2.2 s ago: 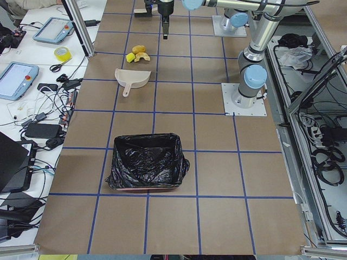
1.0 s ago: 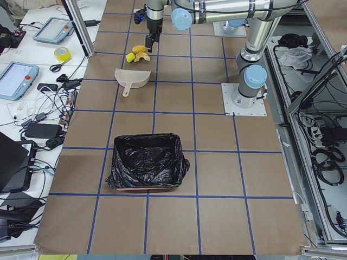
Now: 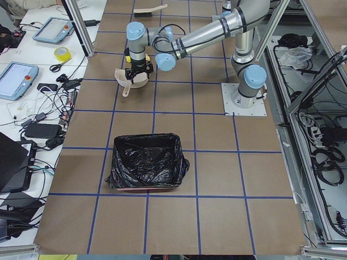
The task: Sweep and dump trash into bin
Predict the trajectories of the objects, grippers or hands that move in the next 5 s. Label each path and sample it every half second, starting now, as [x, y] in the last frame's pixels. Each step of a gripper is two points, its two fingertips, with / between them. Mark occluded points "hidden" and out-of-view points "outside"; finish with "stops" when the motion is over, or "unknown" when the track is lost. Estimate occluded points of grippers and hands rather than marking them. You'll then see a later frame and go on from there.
beige hand brush with black bristles: [147, 11] [147, 11] [147, 11] [147, 11] [147, 11] [147, 12] [147, 13] [144, 14] [143, 19] [144, 30] [145, 40]
robot's left gripper: [133, 83]/[148, 78] [125, 86]/[140, 84] [117, 88]/[132, 88] [120, 91]/[134, 91] [121, 91]/[134, 92] [125, 92]/[130, 92] stops
robot's right gripper: outside [160, 5]/outside [161, 10]/[159, 4] [162, 12]/[160, 6] [162, 13]/[160, 8] [163, 13]/[162, 11] [164, 13]/[164, 11] [161, 14]/[161, 12] [158, 20]/[158, 18] [160, 31]/[160, 29] [164, 43]/[164, 41]

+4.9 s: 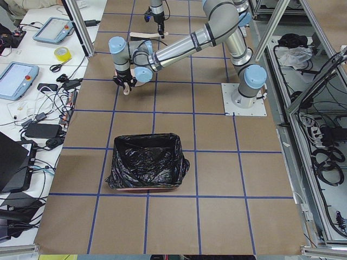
beige dustpan: [132, 78] [132, 78] [132, 78] [132, 78] [132, 78] [132, 78] [131, 77] [130, 76] [128, 75] [135, 92] [148, 117]
beige hand brush with black bristles: [145, 37] [147, 47] hidden hidden hidden hidden hidden [144, 28] [144, 20] [144, 15] [144, 12]
croissant: hidden hidden hidden hidden hidden hidden hidden hidden [132, 74] [140, 91] [152, 116]
yellow and green sponge: hidden hidden hidden [131, 66] hidden hidden hidden [117, 69] [115, 70] [125, 88] [141, 114]
robot's left gripper: [125, 90]/[130, 90] [125, 90]/[130, 90] [125, 90]/[131, 90] [125, 90]/[130, 90] [125, 89]/[130, 89] [125, 89]/[130, 89] [125, 89]/[130, 89] [124, 88]/[129, 88] [123, 91]/[129, 91] [128, 101]/[134, 101] [142, 134]/[149, 135]
robot's right gripper: [163, 39]/[163, 37] [165, 49]/[165, 47] [163, 58]/[164, 56] [163, 70]/[164, 68] [164, 76]/[165, 74] [165, 73]/[166, 70] [166, 57]/[167, 54] [163, 32]/[164, 30] [162, 19]/[162, 16] [161, 8]/[161, 6] [160, 6]/[160, 4]

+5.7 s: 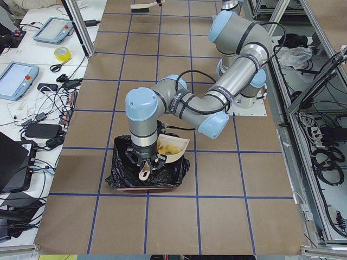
beige dustpan: [165, 152] [162, 161] [161, 164] [161, 164] [149, 135] [136, 104] [130, 84] [131, 80] [132, 76] [132, 78] [132, 79]
beige hand brush with black bristles: [144, 7] [144, 9] [145, 10] [146, 11] [147, 12] stops
orange-yellow potato: [156, 144] [153, 142] hidden hidden hidden hidden [130, 154] stops
croissant: [169, 150] [167, 152] hidden hidden hidden hidden [147, 155] stops
yellow and green sponge: [162, 150] [156, 157] [156, 157] [160, 152] stops
robot's left gripper: [143, 171]/[151, 173] [142, 178]/[150, 179] [142, 176]/[150, 177] [141, 174]/[149, 175] [133, 152]/[141, 154] [116, 114]/[124, 115] [117, 91]/[123, 92] [121, 88]/[126, 88] [121, 89]/[127, 89] [123, 91]/[128, 91] [123, 92]/[129, 92]
robot's right gripper: [160, 9]/[160, 6] [161, 11]/[161, 8] [161, 12]/[161, 10] [162, 12]/[162, 11] [163, 13]/[163, 11] [162, 13]/[163, 8] [161, 5]/outside outside [160, 5]/outside stops

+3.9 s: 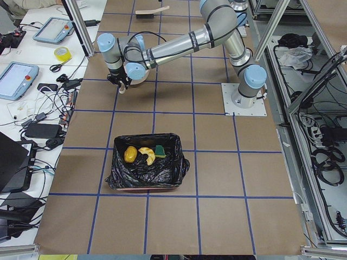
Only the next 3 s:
robot's left gripper: [121, 89]/[127, 89] [122, 91]/[127, 91] [123, 91]/[129, 92] [123, 92]/[129, 92] [125, 83]/[131, 83] [135, 60]/[142, 59] [148, 49]/[157, 44]
robot's right gripper: [160, 4]/outside [161, 8]/[162, 0] [162, 7]/outside [165, 5]/outside [168, 6]/outside stops

